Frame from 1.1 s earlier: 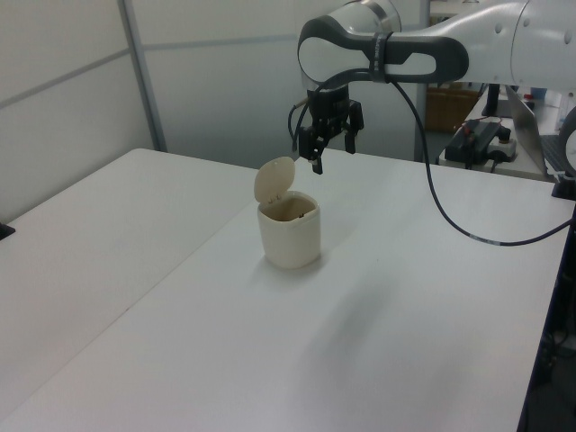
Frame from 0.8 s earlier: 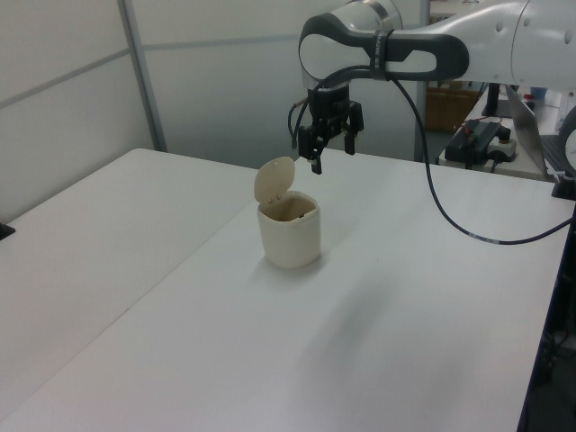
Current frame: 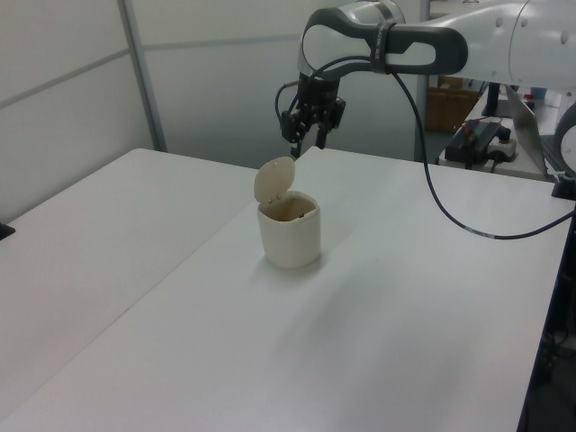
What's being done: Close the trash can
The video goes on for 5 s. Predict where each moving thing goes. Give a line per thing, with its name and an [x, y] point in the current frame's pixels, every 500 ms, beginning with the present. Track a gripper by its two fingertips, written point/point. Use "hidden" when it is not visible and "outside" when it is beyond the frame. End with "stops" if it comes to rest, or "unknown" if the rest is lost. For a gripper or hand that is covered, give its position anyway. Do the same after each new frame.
cream trash can lid: [275, 180] [275, 180] [275, 180] [276, 182] [286, 203] [288, 207] stops
gripper: [320, 147]/[296, 155] [286, 135]/[280, 136] [275, 151]/[275, 151] [279, 162]/[278, 162] [293, 199]/[293, 199] [297, 209]/[297, 209] [294, 212]/[293, 212] [290, 179]/[281, 183] [326, 168]/[300, 181] [351, 163]/[323, 181] [356, 160]/[329, 179]

